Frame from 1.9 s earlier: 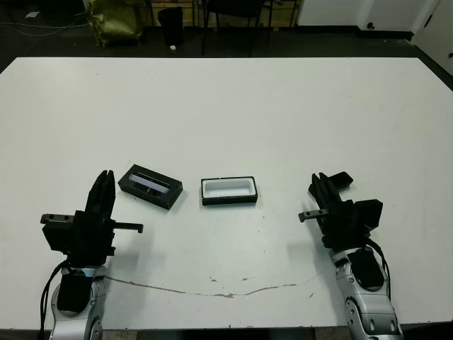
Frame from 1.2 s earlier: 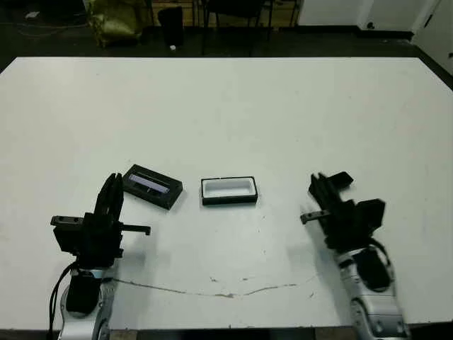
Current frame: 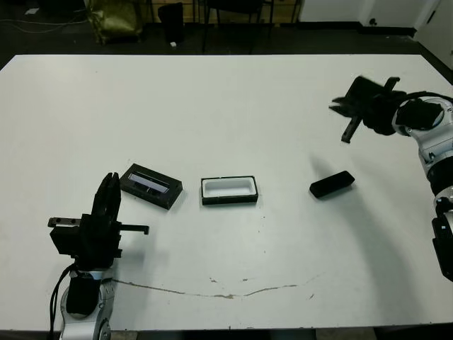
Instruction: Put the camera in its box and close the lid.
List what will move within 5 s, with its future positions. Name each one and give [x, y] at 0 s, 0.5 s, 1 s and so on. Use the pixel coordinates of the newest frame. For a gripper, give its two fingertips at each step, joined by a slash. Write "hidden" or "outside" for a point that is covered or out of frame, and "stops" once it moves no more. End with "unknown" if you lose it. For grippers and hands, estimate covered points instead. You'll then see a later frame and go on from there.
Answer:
small black camera: [332, 184] [332, 184] [332, 184] [332, 184] [332, 184] [332, 184] [332, 184] [332, 187] [331, 191] [331, 197] [331, 200]
right gripper: [328, 107]/[332, 101] [333, 121]/[335, 115] [333, 134]/[334, 127] [333, 145]/[333, 139] [330, 155]/[331, 149] [329, 162]/[330, 156] [335, 166]/[336, 160] [340, 172]/[340, 166] [341, 181]/[341, 175] [344, 190]/[343, 183] [348, 195]/[347, 188]

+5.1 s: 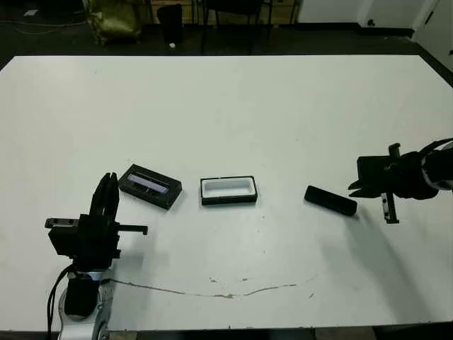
right gripper: [349, 195]/[348, 188] [344, 198]/[341, 191] [351, 174]/[351, 168] [346, 148]/[348, 141] [340, 159]/[344, 150] [334, 186]/[348, 152] [343, 187]/[359, 146] [344, 186]/[357, 157] [341, 196]/[355, 162] [336, 203]/[347, 165] [333, 210]/[343, 172]

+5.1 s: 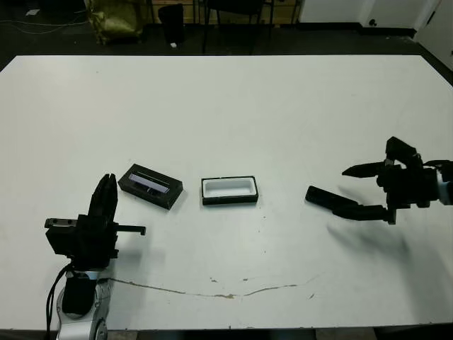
small black camera: [331, 200] [331, 200] [332, 195] [334, 190] [320, 185] [274, 165] [250, 168] [244, 172] [242, 171] [239, 172] [236, 180]
right gripper: [332, 212]/[342, 174] [324, 224]/[329, 186] [327, 212]/[331, 184] [329, 201]/[333, 181] [316, 194]/[319, 177] [274, 175]/[272, 157] [251, 178]/[246, 160] [246, 182]/[241, 164] [243, 181]/[239, 164] [239, 182]/[235, 165] [238, 189]/[234, 171]

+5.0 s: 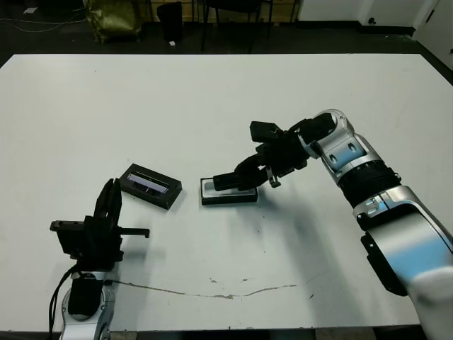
small black camera: [236, 180] [231, 183] [231, 183] [229, 182] [227, 183] [227, 181] [227, 180] [228, 181] stops
right gripper: [238, 189]/[234, 171] [232, 193]/[228, 176] [232, 193]/[228, 176] [230, 191]/[226, 174] [229, 193]/[225, 176] [229, 190]/[225, 173] [230, 189]/[225, 172] [231, 190]/[226, 173] stops

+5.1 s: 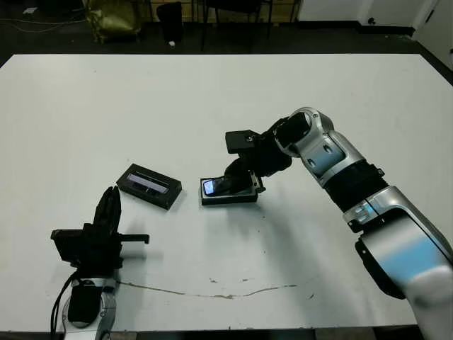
right gripper: [229, 193]/[224, 176] [229, 192]/[224, 175] [229, 203]/[218, 172] [227, 199]/[211, 155] [228, 165]/[230, 124] [239, 145]/[256, 121] [238, 150]/[245, 143] [241, 159]/[246, 154] [246, 169]/[250, 164] [247, 175]/[251, 169] [247, 177]/[251, 171]

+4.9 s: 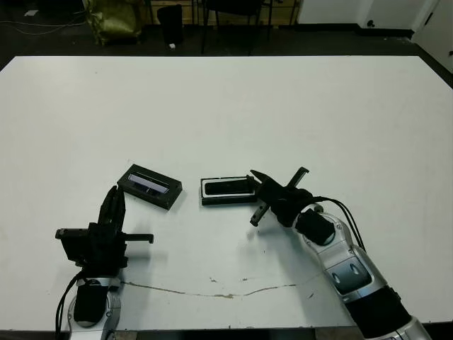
left gripper: [115, 186]/[121, 186] [115, 185]/[120, 186] [115, 185]/[121, 185] [116, 180]/[122, 181] [121, 159]/[126, 164] [126, 138]/[130, 147] [132, 128]/[133, 145] [144, 150]/[128, 188] [150, 160]/[124, 201] [150, 163]/[124, 201] [147, 164]/[121, 203]
right gripper: [246, 176]/[251, 170] [247, 179]/[251, 173] [253, 172]/[257, 167] [273, 143]/[278, 137] [291, 145]/[294, 140] [309, 147]/[310, 142] [325, 149]/[324, 144] [330, 149]/[329, 145] [333, 152]/[333, 148] [335, 155]/[335, 151] [333, 156]/[333, 152]

